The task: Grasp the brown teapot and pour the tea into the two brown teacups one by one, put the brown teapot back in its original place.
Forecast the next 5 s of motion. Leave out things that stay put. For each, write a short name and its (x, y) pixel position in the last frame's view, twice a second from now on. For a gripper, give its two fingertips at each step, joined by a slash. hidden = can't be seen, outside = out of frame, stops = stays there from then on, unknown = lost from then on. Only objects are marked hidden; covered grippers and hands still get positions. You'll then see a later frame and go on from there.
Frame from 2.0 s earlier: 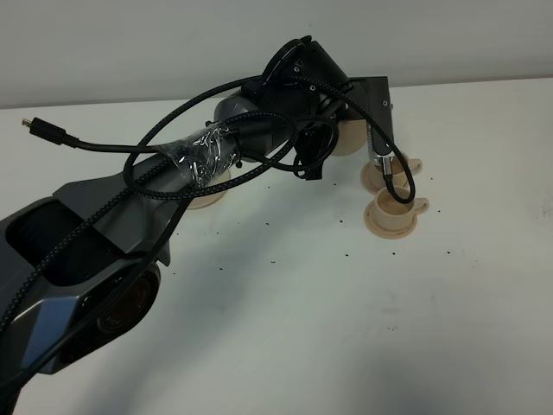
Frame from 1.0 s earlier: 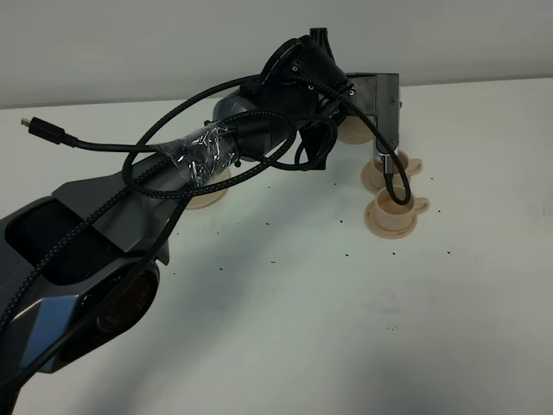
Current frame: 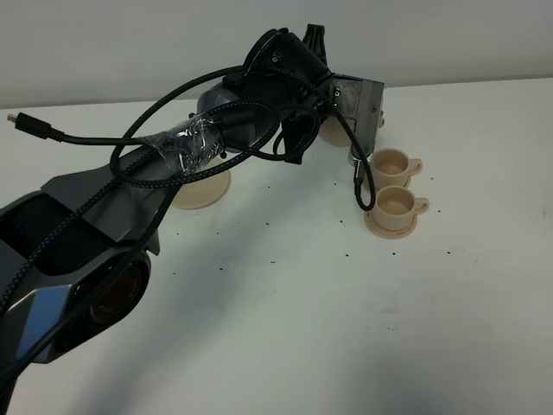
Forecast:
brown teapot: (343, 118) (349, 117) (355, 117) (357, 116) (359, 116) (360, 116) (360, 121) (361, 122) (362, 121) (365, 118) (367, 117)
black robot gripper: (315, 106)/(318, 99) (323, 103)/(325, 96) (330, 101)/(332, 94) (335, 98)/(336, 92) (338, 97)/(339, 90) (339, 97)/(340, 90) (340, 101)/(340, 94) (341, 100)/(342, 94) (344, 99)/(344, 92) (347, 96)/(347, 89) (349, 94)/(349, 87)

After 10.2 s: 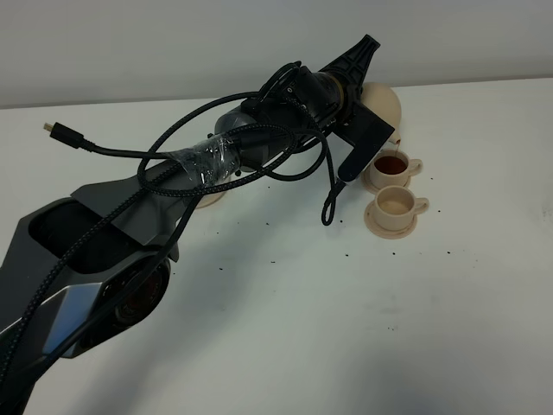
brown teapot: (372, 112) (369, 118) (361, 130) (347, 149) (334, 167) (327, 172) (327, 170) (330, 163) (332, 169) (329, 176) (334, 177)
black robot gripper: (358, 89)/(358, 82) (351, 97)/(352, 90) (337, 115)/(338, 108) (316, 143)/(319, 136) (302, 168)/(305, 161) (294, 173)/(298, 166) (292, 170)/(295, 164) (292, 163)/(296, 156) (296, 162)/(302, 155) (293, 166)/(299, 160) (299, 166)/(305, 160)

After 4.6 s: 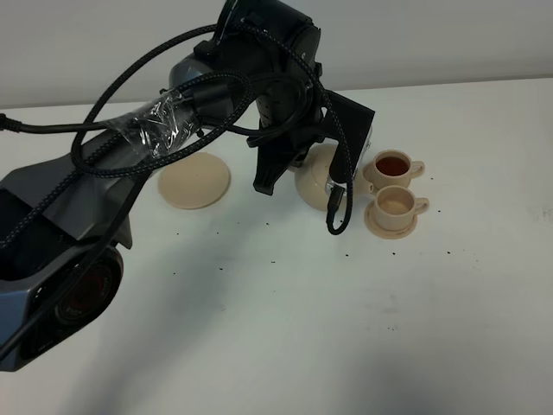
brown teapot: (328, 177) (334, 177) (340, 177) (336, 168) (338, 164) (345, 165) (349, 165) (348, 165) (349, 165) (352, 163) (355, 162)
black robot gripper: (293, 167)/(298, 161) (300, 166)/(305, 160) (308, 165)/(313, 159) (304, 156)/(309, 149) (307, 150)/(312, 144) (314, 149)/(320, 143) (320, 147)/(325, 141) (320, 146)/(326, 140) (322, 144)/(327, 138) (326, 142)/(331, 136) (330, 139)/(336, 133)

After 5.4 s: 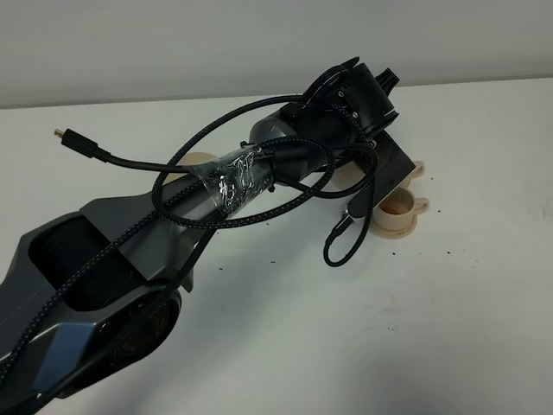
brown teapot: (359, 163) (362, 161) (366, 158) (368, 156) (369, 155) (371, 153) (373, 151) stops
black robot gripper: (334, 141)/(340, 135) (339, 137)/(344, 131) (343, 134)/(348, 127) (346, 131)/(352, 125) (348, 129)/(353, 124) (352, 127)/(357, 122) (355, 125)/(360, 120) stops

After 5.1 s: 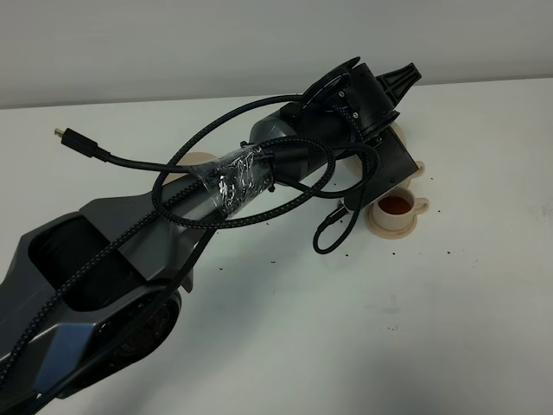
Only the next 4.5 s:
brown teapot: (374, 150) (374, 150) (374, 150) (375, 149) (376, 149) (378, 148) (379, 147) (381, 145) (384, 143) (386, 141)
black robot gripper: (357, 124)/(362, 119) (358, 123)/(363, 118) (358, 123)/(363, 118) (358, 123)/(363, 117) (359, 122)/(365, 117) (361, 121)/(367, 115) (364, 119)/(369, 114) (366, 117)/(372, 112) (370, 115)/(375, 110) (374, 112)/(379, 107)

